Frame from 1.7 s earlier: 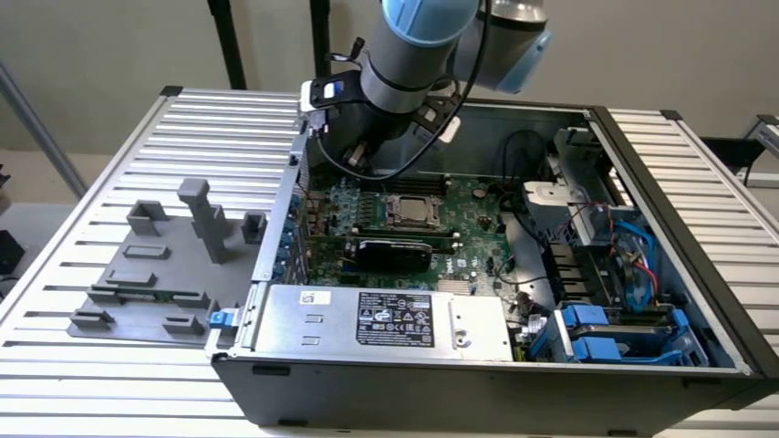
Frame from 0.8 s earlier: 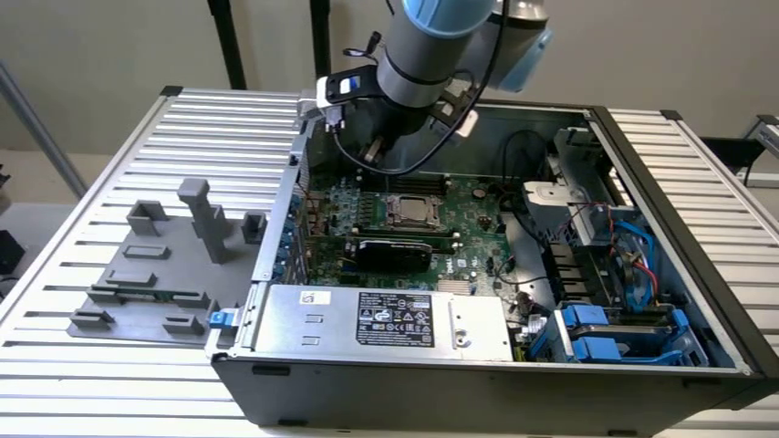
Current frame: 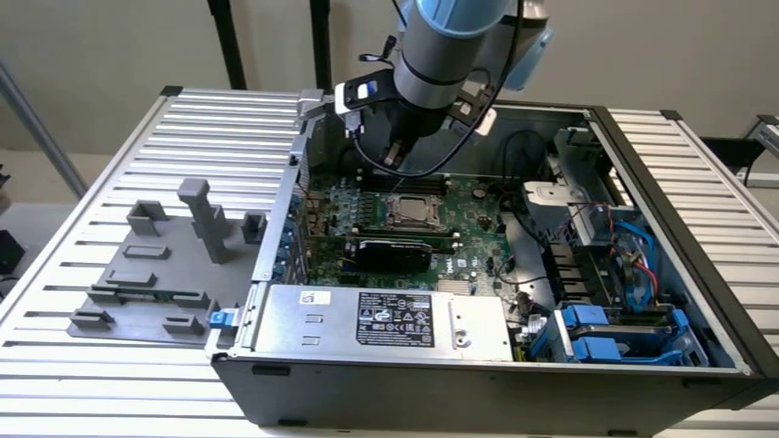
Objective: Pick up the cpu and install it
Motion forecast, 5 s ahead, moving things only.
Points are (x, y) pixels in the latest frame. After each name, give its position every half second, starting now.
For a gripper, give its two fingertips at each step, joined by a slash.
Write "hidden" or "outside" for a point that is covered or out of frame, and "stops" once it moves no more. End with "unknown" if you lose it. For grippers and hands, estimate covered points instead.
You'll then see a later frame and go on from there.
gripper: (395, 163)/(395, 163) (395, 165)/(395, 165) (392, 169)/(393, 169) (393, 174)/(393, 174) (393, 177)/(393, 177) (392, 177)/(393, 177) (392, 180)/(392, 179) stops

